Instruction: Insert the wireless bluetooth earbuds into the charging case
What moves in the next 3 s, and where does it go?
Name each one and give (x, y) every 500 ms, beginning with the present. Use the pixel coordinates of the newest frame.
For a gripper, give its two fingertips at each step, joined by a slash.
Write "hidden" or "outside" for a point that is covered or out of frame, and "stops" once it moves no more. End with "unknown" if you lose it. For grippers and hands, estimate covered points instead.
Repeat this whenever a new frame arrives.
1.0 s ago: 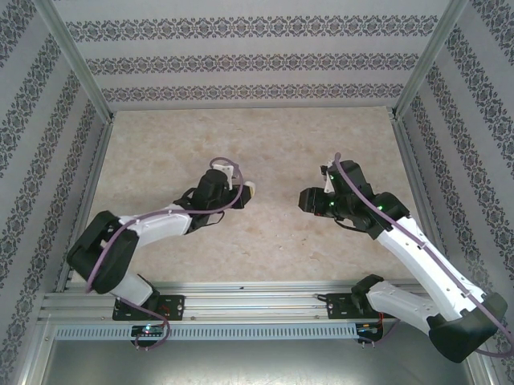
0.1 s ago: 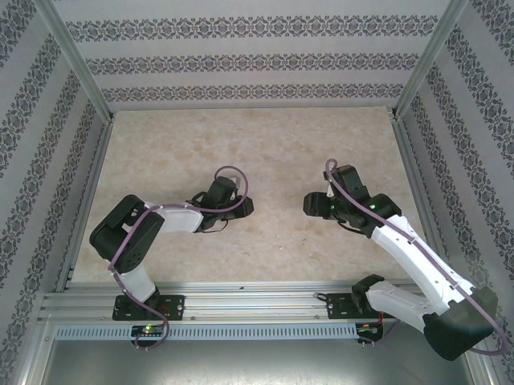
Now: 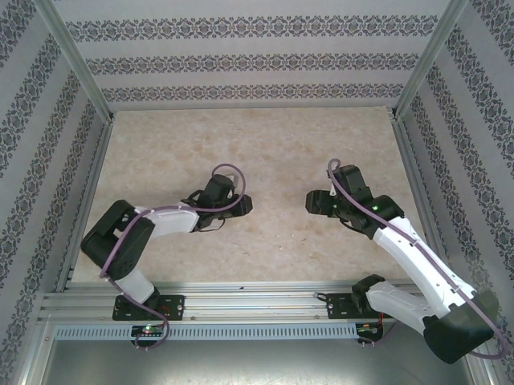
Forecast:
robot's left gripper: (241, 205)/(249, 203) (188, 165)/(208, 165) (144, 170)/(174, 172) (149, 182)/(177, 185) (158, 183)/(185, 187) (159, 177)/(186, 180) (157, 176)/(183, 178)
robot's right gripper: (311, 200)/(332, 202) (342, 185)/(372, 192) (347, 193)/(377, 198) (342, 190)/(371, 193) (349, 181)/(378, 186) (339, 175)/(366, 179) (338, 172)/(366, 175)

